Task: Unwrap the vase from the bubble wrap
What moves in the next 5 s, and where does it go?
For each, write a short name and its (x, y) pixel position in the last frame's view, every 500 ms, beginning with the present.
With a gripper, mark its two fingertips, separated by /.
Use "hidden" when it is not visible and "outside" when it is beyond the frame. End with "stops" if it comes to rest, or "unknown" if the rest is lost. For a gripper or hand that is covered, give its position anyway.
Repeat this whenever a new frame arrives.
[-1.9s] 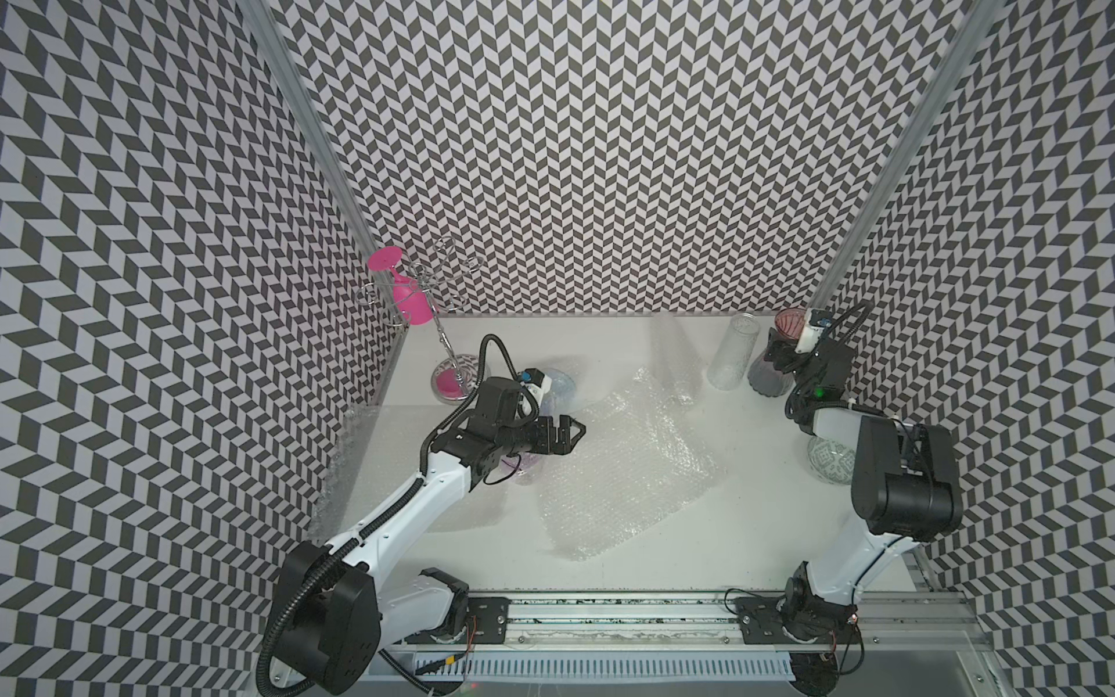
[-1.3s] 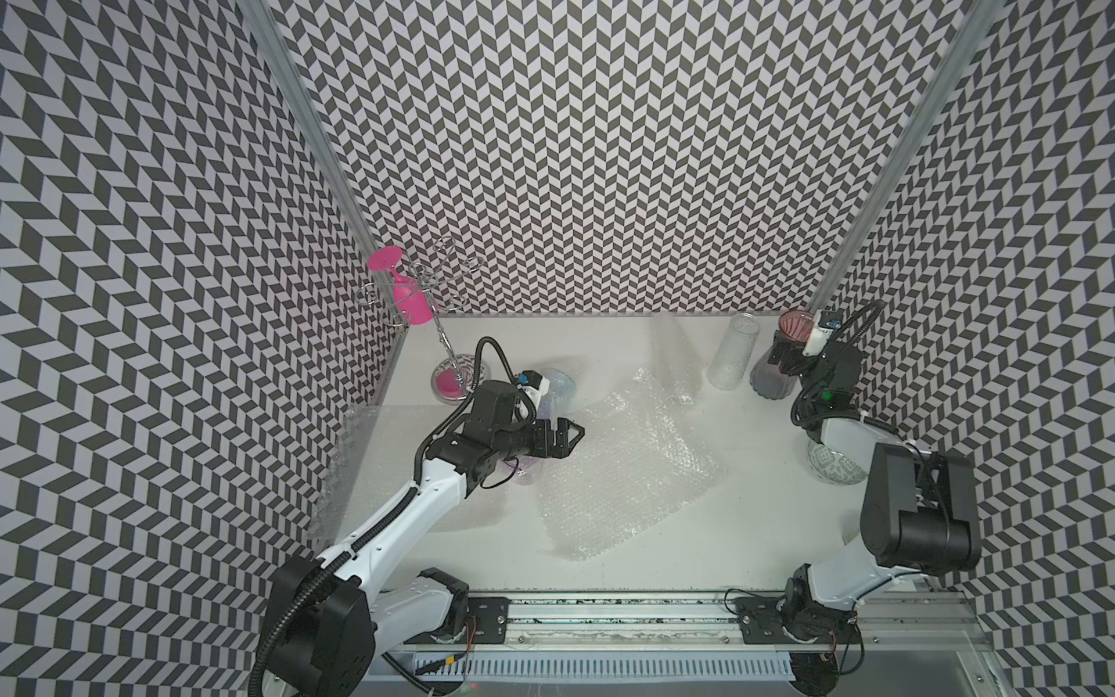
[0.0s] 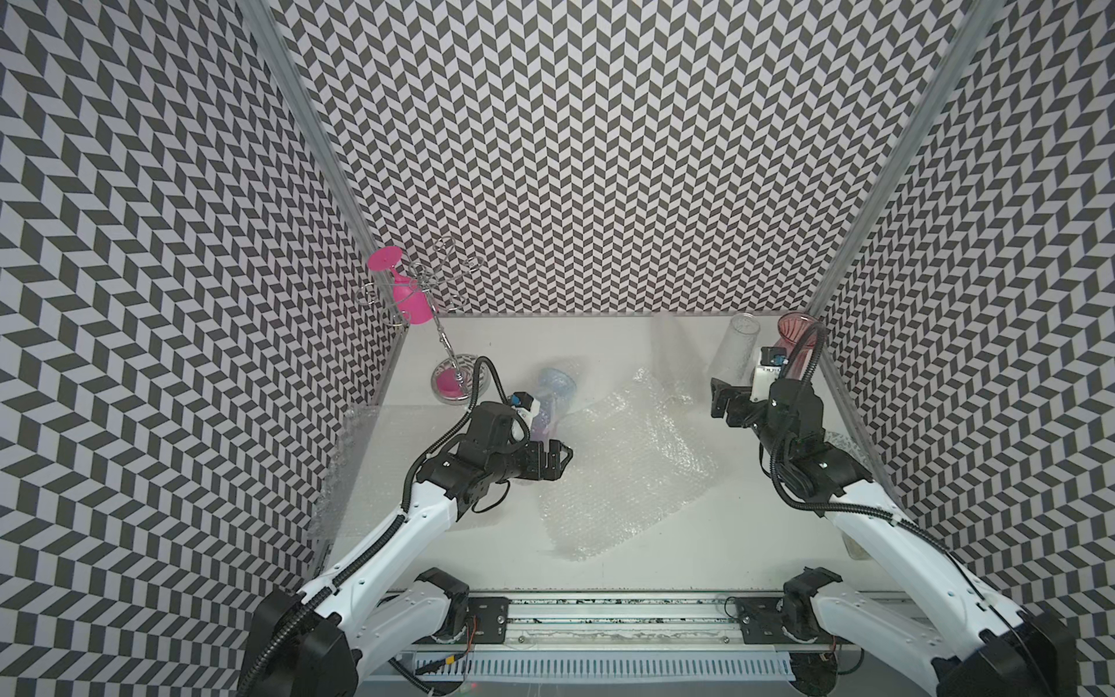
clear bubble wrap sheet: (620, 467) (620, 467) (620, 467) (626, 463) (603, 419) (513, 405) (482, 422) (453, 437) (442, 442) (427, 455) (422, 459)
robot's left gripper: (534, 451)/(572, 454) (539, 484)/(578, 480) (536, 510)/(575, 501) (564, 492)/(565, 492) (545, 401)/(547, 401) (417, 408)/(418, 408) (405, 431)/(406, 431) (382, 442)/(385, 441) (362, 440)/(413, 423) (492, 407)/(540, 404) (527, 378)/(567, 381)
robot's right gripper: (715, 380)/(763, 381) (687, 401)/(730, 395) (680, 418)/(718, 403) (675, 416)/(714, 399) (671, 421)/(710, 399) (648, 451)/(684, 414) (651, 456)/(689, 416) (657, 455)/(695, 415) (653, 456)/(692, 416) (637, 446)/(676, 411) (627, 430)/(670, 409)

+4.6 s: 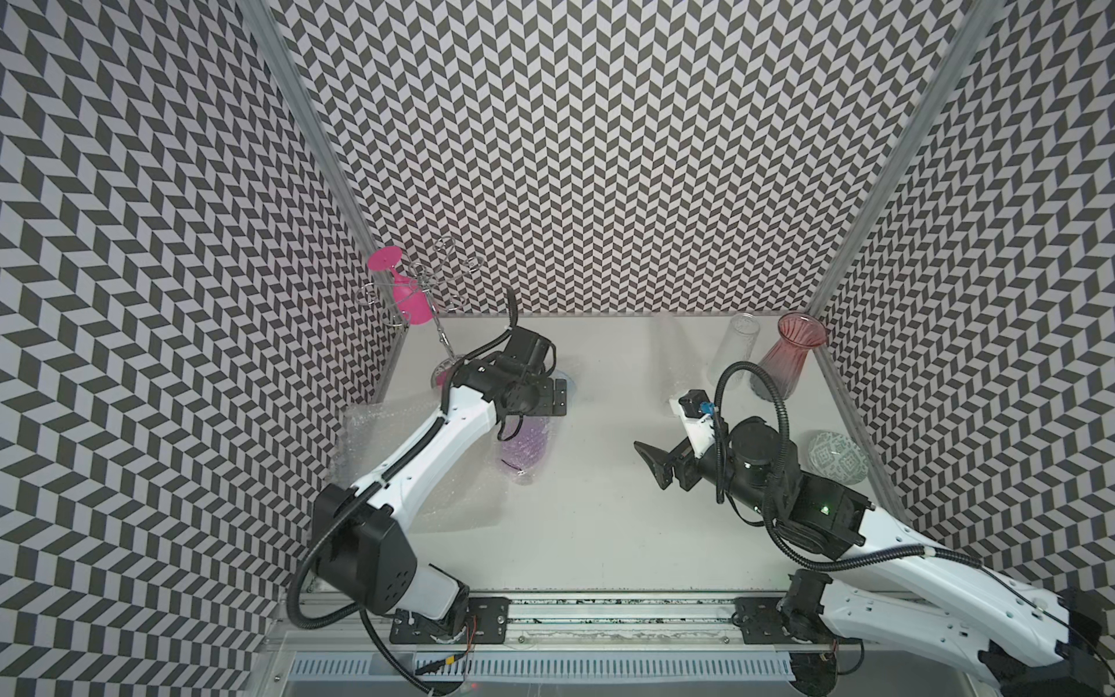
purple and blue vase: (537, 422) (537, 422) (537, 422) (554, 436) (568, 447) (568, 440) (576, 455) (581, 469) (583, 469) (592, 461) (603, 458)
clear bubble wrap sheet: (538, 420) (538, 420) (538, 420) (556, 435) (570, 447) (570, 440) (578, 454) (582, 467) (583, 467) (592, 459) (603, 454)
robot's left gripper: (512, 400)/(558, 399) (522, 376)/(562, 378) (539, 389)/(575, 390) (588, 407)/(624, 410) (572, 389)/(606, 391) (544, 404)/(580, 403) (562, 439)/(596, 438) (562, 457)/(595, 454) (564, 472)/(595, 467) (571, 464)/(600, 457) (573, 451)/(603, 446)
robot's right gripper: (636, 443)/(675, 411) (627, 424)/(672, 406) (655, 383)/(701, 372) (663, 392)/(705, 381) (659, 415)/(697, 401) (659, 418)/(696, 404) (649, 434)/(684, 417) (633, 473)/(663, 457) (604, 448)/(632, 432) (606, 423)/(634, 408) (617, 457)/(649, 439)

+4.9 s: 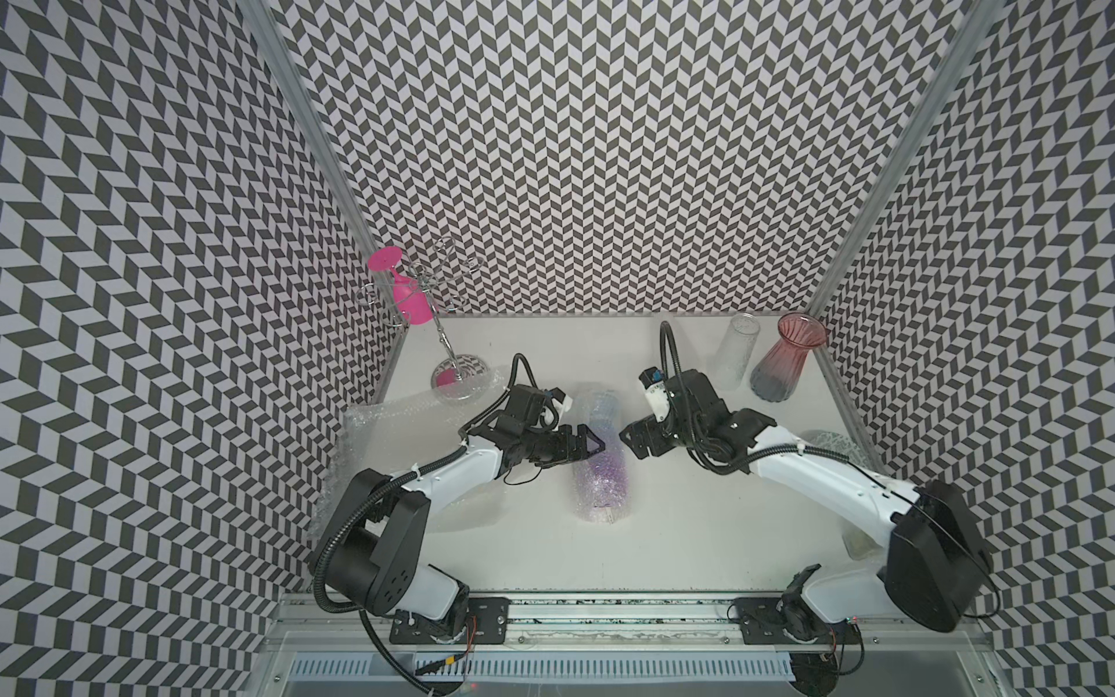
robot's left gripper: (577, 454)/(605, 447) (556, 460)/(587, 462) (561, 476)/(588, 479) (582, 497)/(608, 503) (582, 491)/(603, 495) (581, 487)/(600, 492) (590, 489)/(590, 489) (583, 485)/(584, 486) (571, 480)/(593, 483) (548, 408)/(573, 407) (539, 401)/(562, 399)
robot's right gripper: (620, 436)/(653, 420) (611, 508)/(643, 493) (612, 502)/(641, 488) (616, 507)/(640, 491) (617, 508)/(633, 496) (623, 502)/(627, 498) (625, 497)/(626, 496) (634, 497)/(635, 496) (633, 485)/(649, 473) (616, 434)/(645, 421) (582, 425)/(609, 414)

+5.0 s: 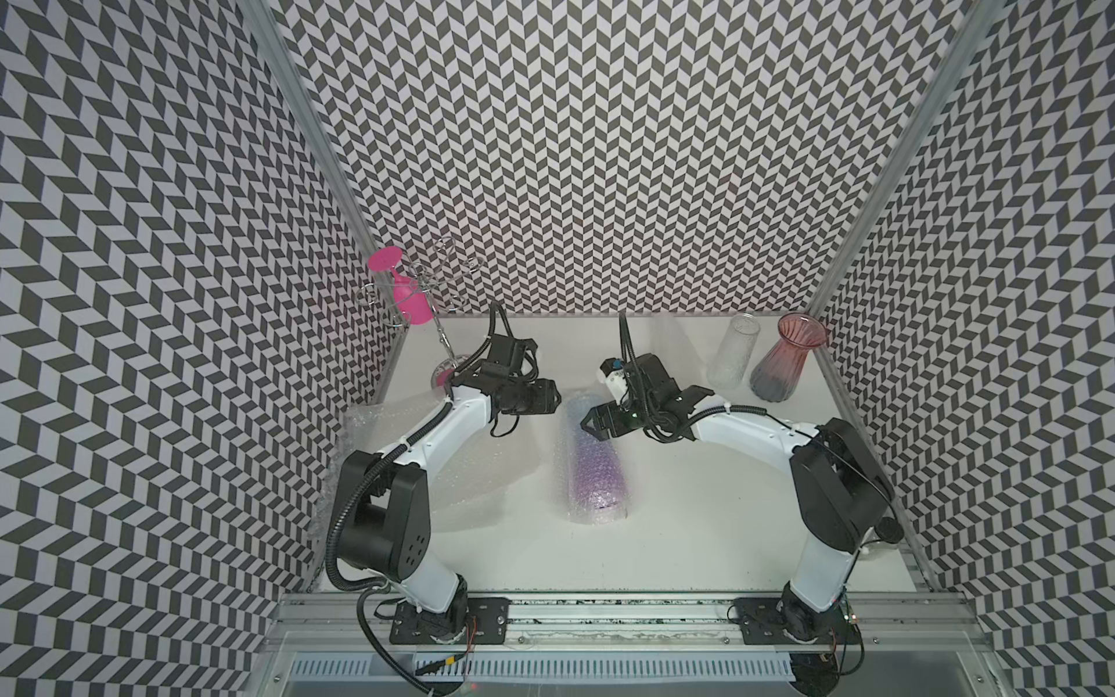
purple and blue vase: (594, 460) (596, 460) (594, 457) (595, 457) (601, 458) (598, 464) (594, 465) (599, 467) (610, 458) stops
robot's left gripper: (539, 401)/(562, 399) (550, 407)/(568, 407) (559, 412)/(564, 412) (557, 409)/(558, 409) (550, 411)/(550, 411) (544, 415)/(545, 415) (541, 426)/(541, 426) (536, 434)/(537, 434) stops
robot's right gripper: (582, 425)/(609, 414) (587, 423)/(605, 416) (592, 419)/(599, 416) (599, 418)/(600, 417) (613, 425)/(614, 424) (625, 432)/(637, 427) (594, 425)/(622, 407) (595, 442)/(621, 422) (629, 418)/(656, 402) (611, 383)/(646, 363) (583, 432)/(618, 411)

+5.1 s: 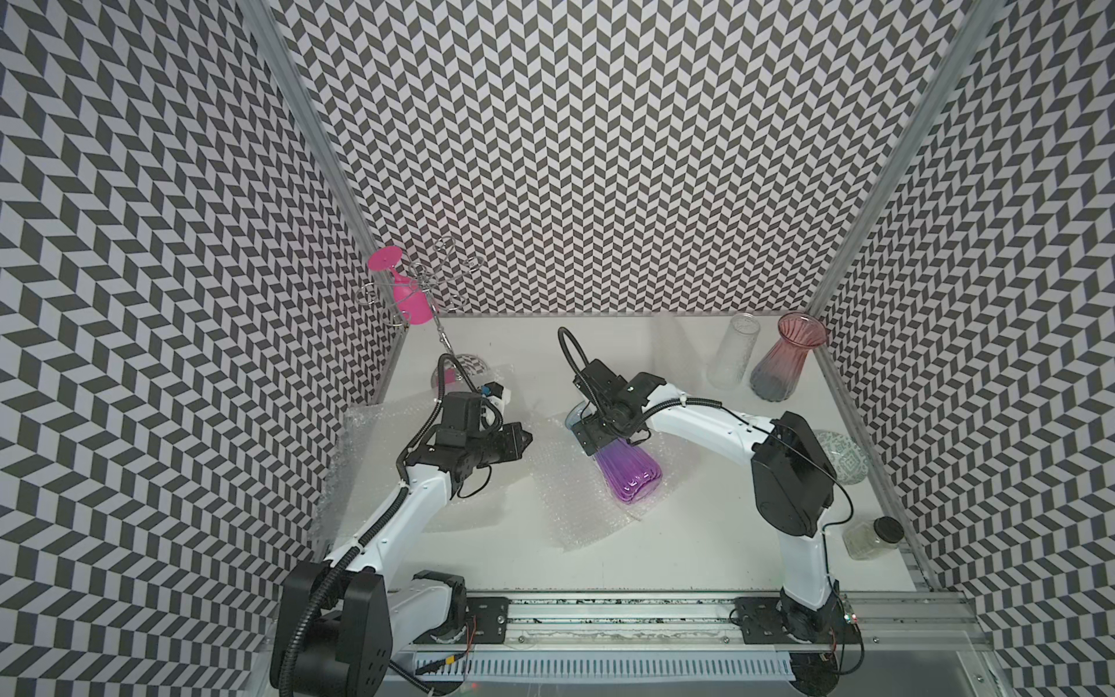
purple and blue vase: (617, 453) (617, 453) (618, 451) (633, 452) (661, 442) (696, 428) (720, 414) (739, 403) stops
clear bubble wrap sheet: (601, 474) (601, 474) (601, 467) (600, 467) (595, 470) (602, 467) (612, 467) (621, 467) stops
robot's left gripper: (532, 438)/(533, 438) (526, 440)/(527, 440) (526, 442)/(527, 442) (524, 444)/(525, 444) (524, 445)/(525, 445) (529, 450)/(530, 450) (533, 455)/(534, 455) (547, 466)/(547, 466) stops
robot's right gripper: (585, 438)/(621, 416) (584, 440)/(616, 419) (588, 433)/(611, 418) (597, 432)/(620, 416) (622, 421)/(646, 404) (681, 388)/(708, 377) (724, 373)/(754, 368) (728, 374)/(757, 370) (732, 377)/(761, 373) stops

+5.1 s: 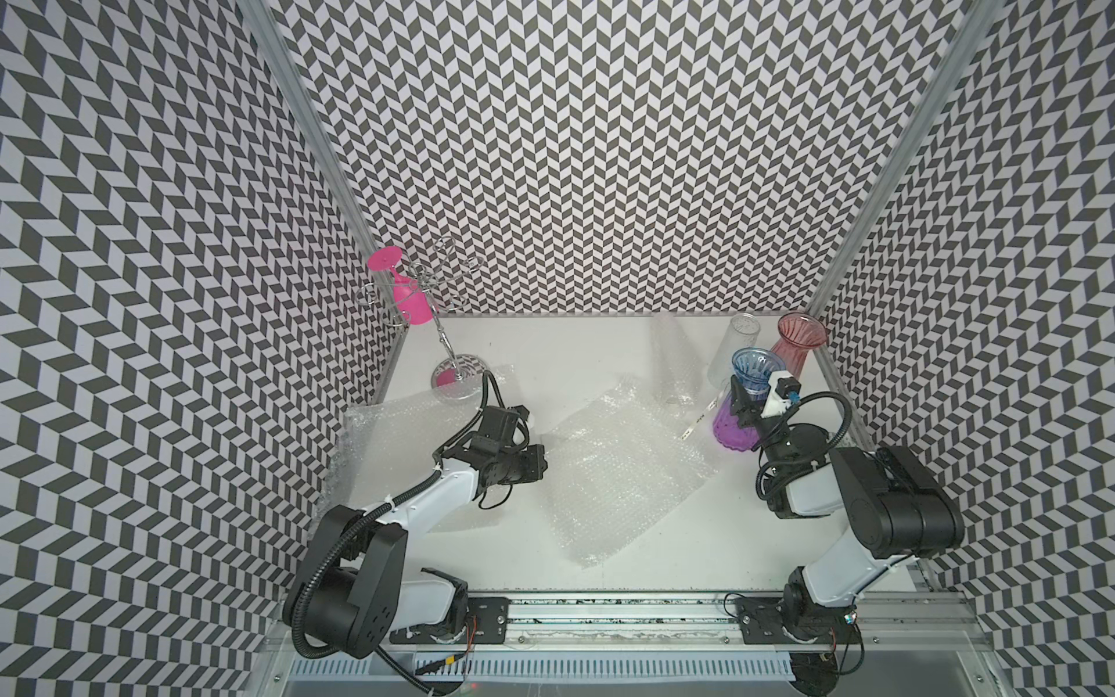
clear bubble wrap sheet: (624, 467) (624, 467) (624, 465) (621, 463) (613, 462) (589, 454) (538, 439) (501, 433) (477, 437) (463, 445) (463, 448)
robot's left gripper: (547, 466)/(547, 466) (547, 466)/(547, 466) (549, 458)/(550, 458) (546, 449)/(547, 448) (539, 439)/(540, 439) (525, 415)/(526, 415) (482, 385)/(483, 385) (412, 405)/(413, 405) (380, 412)/(381, 412) (351, 423)/(379, 413) (486, 393)/(530, 390)
robot's right gripper: (735, 376)/(767, 372) (738, 376)/(784, 372) (738, 381)/(785, 377) (735, 393)/(780, 387) (739, 407)/(785, 402) (723, 409)/(769, 400) (686, 417)/(726, 393) (689, 445)/(724, 413) (680, 437)/(714, 401) (685, 439)/(719, 398) (687, 441)/(723, 403)

